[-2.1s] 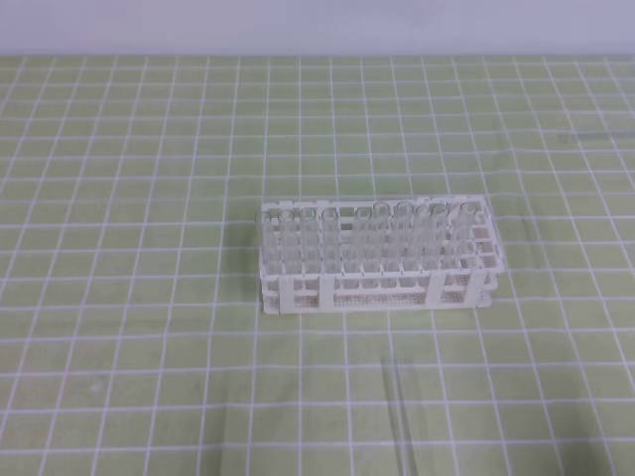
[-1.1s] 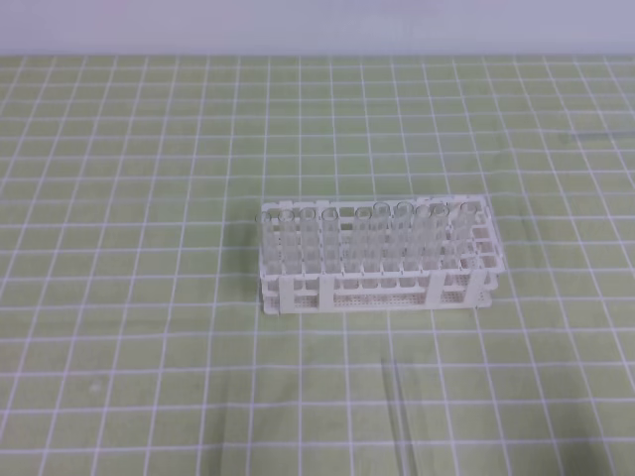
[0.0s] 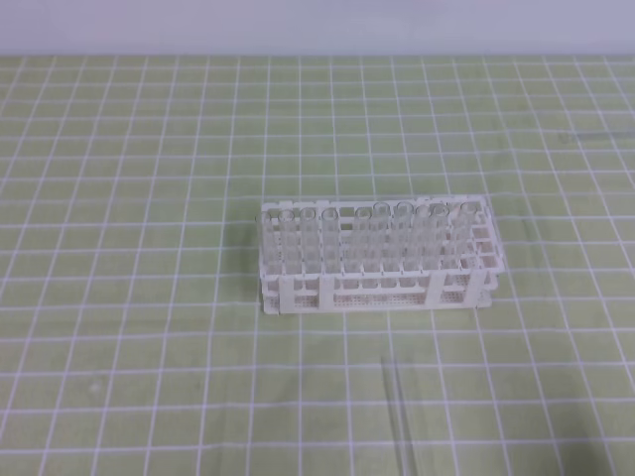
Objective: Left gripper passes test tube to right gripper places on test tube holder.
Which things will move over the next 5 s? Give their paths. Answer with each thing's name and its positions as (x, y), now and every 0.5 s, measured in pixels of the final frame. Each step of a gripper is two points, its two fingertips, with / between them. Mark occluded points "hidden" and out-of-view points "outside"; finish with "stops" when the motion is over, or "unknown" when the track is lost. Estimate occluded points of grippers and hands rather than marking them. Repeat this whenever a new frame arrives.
clear glass test tube: (399, 418) (399, 418) (399, 418) (399, 418) (399, 418) (399, 418) (399, 418) (398, 418) (406, 392) (438, 359) (448, 363)
left gripper: outside outside (220, 395)/(187, 430) (271, 413)/(233, 440) (355, 443)/(311, 455) (439, 474)/(389, 470) (436, 474)/(387, 474) (418, 474)/(379, 472) (412, 443)/(390, 435) (413, 402)/(406, 410) (404, 399)/(412, 422)

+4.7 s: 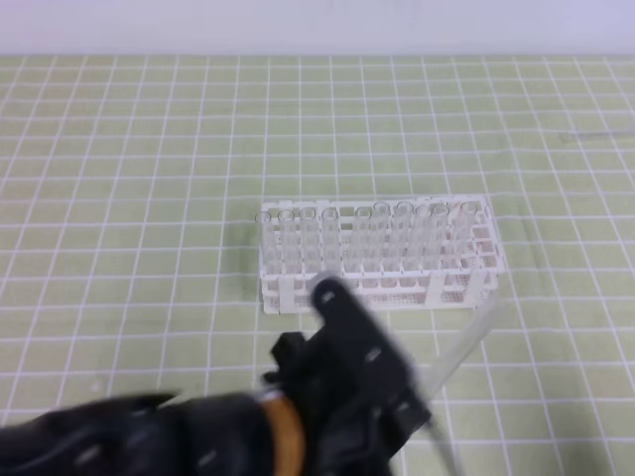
clear glass test tube: (451, 355) (446, 368) (445, 378) (460, 377) (463, 380) (533, 402) (567, 421) (584, 415) (598, 407) (591, 409) (606, 388)
left gripper: (409, 395)/(413, 416) (401, 402)/(412, 426) (399, 407)/(416, 433) (417, 405)/(435, 432) (421, 407)/(438, 433) (490, 426)/(505, 456) (535, 441)/(551, 474) (557, 434)/(574, 468) (573, 423)/(592, 457) (561, 387)/(598, 442) (451, 337)/(489, 385)
right gripper: outside outside outside outside outside outside (585, 349)/(625, 299) (583, 356)/(612, 317) (585, 355)/(608, 322) (581, 363)/(603, 330) (611, 325)/(633, 301)

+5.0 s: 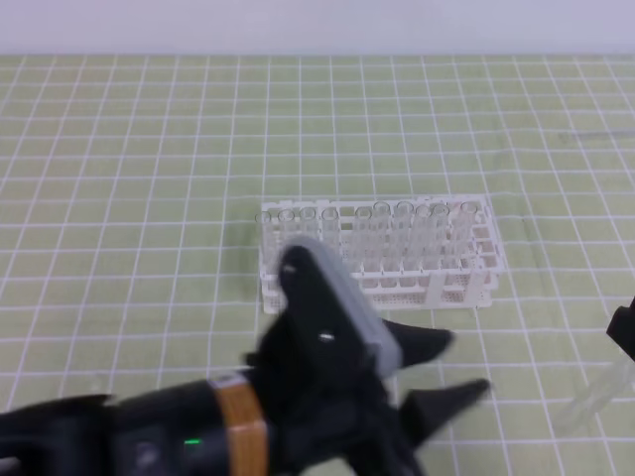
clear glass test tube: (606, 388) (607, 386) (602, 313) (597, 239) (565, 204) (516, 202) (508, 195) (533, 157) (509, 195) (487, 212) (481, 217)
left gripper: (451, 337)/(489, 385) (203, 346)/(211, 360) (167, 374)/(175, 388) (130, 401)/(139, 415) (115, 413)/(125, 426) (115, 413)/(125, 426) (115, 413)/(125, 426) (115, 413)/(125, 426) (115, 413)/(125, 426) (115, 413)/(125, 426) outside
right gripper: (611, 325)/(633, 301) (612, 323)/(633, 300) (596, 251)/(618, 229) (581, 180)/(601, 158) (543, 148)/(562, 127) (495, 151)/(513, 130) (497, 135)/(517, 121) (534, 79)/(559, 71) (506, 129)/(528, 118) (471, 152)/(491, 140) (462, 159)/(482, 147)

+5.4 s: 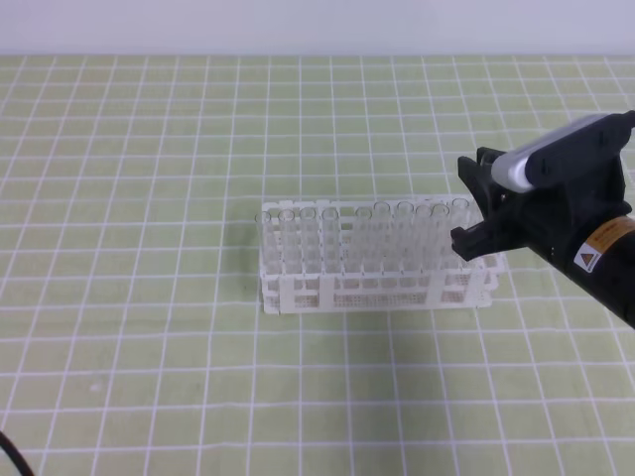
clear glass test tube: (479, 220) (482, 230) (483, 239) (477, 248) stops
right gripper: (460, 163)/(481, 151) (468, 171)/(488, 160) (472, 180)/(495, 167) (479, 174)/(511, 158) (539, 118)/(560, 105) outside outside outside outside outside outside

